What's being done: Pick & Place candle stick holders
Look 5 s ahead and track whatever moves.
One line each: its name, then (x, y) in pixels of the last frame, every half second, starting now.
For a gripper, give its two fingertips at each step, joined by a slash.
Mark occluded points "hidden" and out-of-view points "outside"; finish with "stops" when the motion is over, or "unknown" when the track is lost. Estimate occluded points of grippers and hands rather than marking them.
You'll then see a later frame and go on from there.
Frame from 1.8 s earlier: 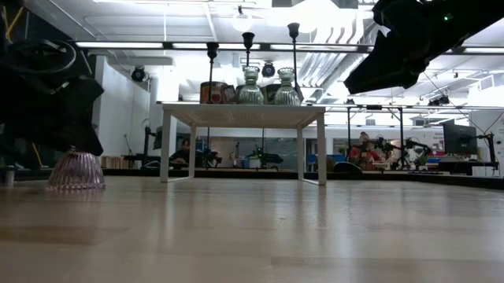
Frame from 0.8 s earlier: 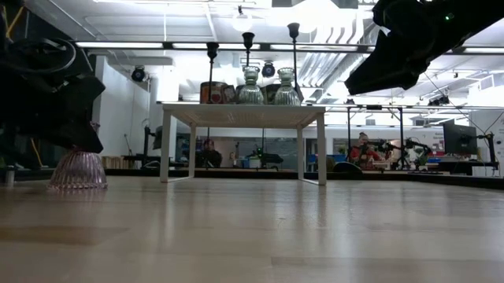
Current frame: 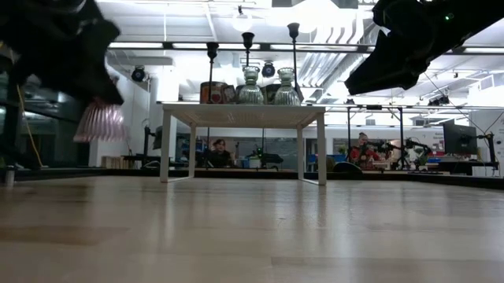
pink ribbed glass candle holder: (102, 109) (148, 69) (178, 59) (188, 73) (191, 80) (192, 83) (193, 85) stops
short black candlestick: (211, 74) (211, 74) (211, 74) (211, 74) (212, 74) (214, 74) (217, 74) (219, 74) stops
robot's left gripper: (109, 105)/(119, 103) (154, 55)/(163, 54) (188, 52)/(196, 50) (194, 68)/(202, 66) (191, 79)/(199, 77) (196, 86)/(204, 85) (198, 85)/(205, 84) (199, 85)/(207, 84) (201, 88)/(208, 88) (196, 92)/(209, 91) (194, 90)/(210, 90)

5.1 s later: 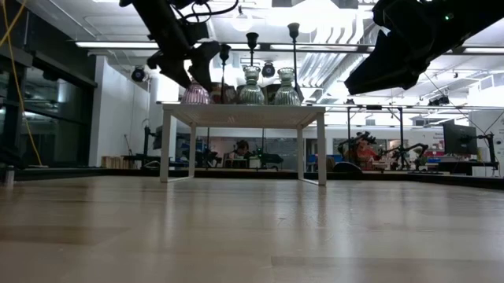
robot's left gripper: (193, 90)/(209, 90) (192, 88)/(208, 89) (192, 84)/(211, 86) (190, 49)/(208, 42) (166, 42)/(170, 19) (143, 52)/(136, 26) (139, 66)/(126, 42) (137, 64)/(124, 39) (136, 68)/(126, 51) (136, 62)/(129, 48) (120, 41)/(84, 5)
robot's right gripper: (345, 86)/(349, 92) (345, 86)/(349, 92) (346, 86)/(349, 92) (348, 88)/(350, 93) (362, 107)/(366, 112) (384, 36)/(375, 57) (376, 36)/(367, 54) (374, 24)/(363, 43) (385, 62)/(374, 78) (385, 86)/(376, 98) (383, 81)/(380, 103)

